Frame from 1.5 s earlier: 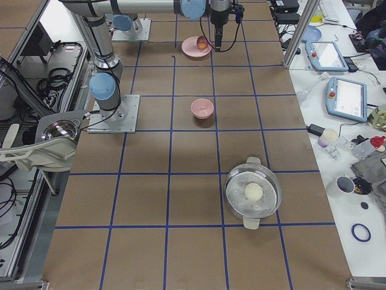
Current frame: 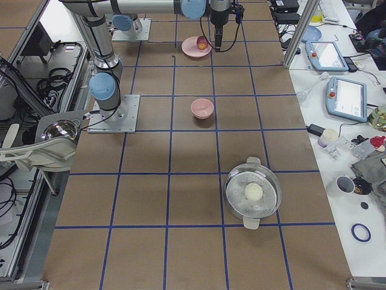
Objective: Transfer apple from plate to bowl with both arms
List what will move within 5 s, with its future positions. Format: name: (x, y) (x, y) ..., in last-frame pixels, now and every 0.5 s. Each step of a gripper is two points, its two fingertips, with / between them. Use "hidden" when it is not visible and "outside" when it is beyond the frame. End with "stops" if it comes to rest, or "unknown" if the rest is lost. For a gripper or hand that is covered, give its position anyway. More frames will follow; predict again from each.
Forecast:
small pink bowl: (202, 108) (202, 108) (202, 108) (202, 108) (202, 108) (202, 108) (201, 109) (203, 100) (207, 86) (204, 81) (200, 77)
right gripper: (218, 51)/(217, 47) (218, 51)/(217, 47) (218, 54)/(217, 49) (218, 56)/(218, 51) (213, 83)/(212, 78) (207, 112)/(207, 106) (204, 119)/(204, 115) (205, 110)/(205, 106) (208, 95)/(208, 91) (209, 89)/(209, 85) (210, 84)/(209, 80)

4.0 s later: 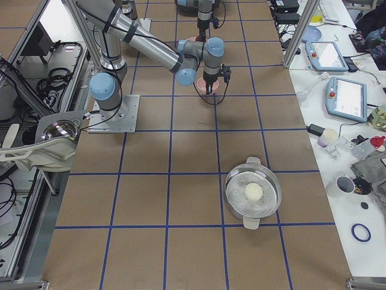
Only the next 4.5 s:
red-yellow apple: hidden hidden hidden hidden (198, 61) (198, 65) (197, 73) stops
small pink bowl: (207, 85) (204, 81) (200, 77) stops
left gripper: (202, 44)/(202, 40) (203, 41)/(203, 36) (203, 37)/(203, 33) (203, 41)/(203, 37) (202, 57)/(201, 52) (201, 68)/(200, 63) (200, 75)/(199, 70) (202, 68)/(201, 62) (204, 61)/(202, 54) outside
right gripper: (209, 94)/(209, 91) (209, 89)/(209, 85) (210, 84)/(209, 80) (216, 74)/(216, 69) (218, 60)/(217, 56) (219, 52)/(218, 48) (219, 48)/(218, 43) (219, 45)/(219, 40) stops

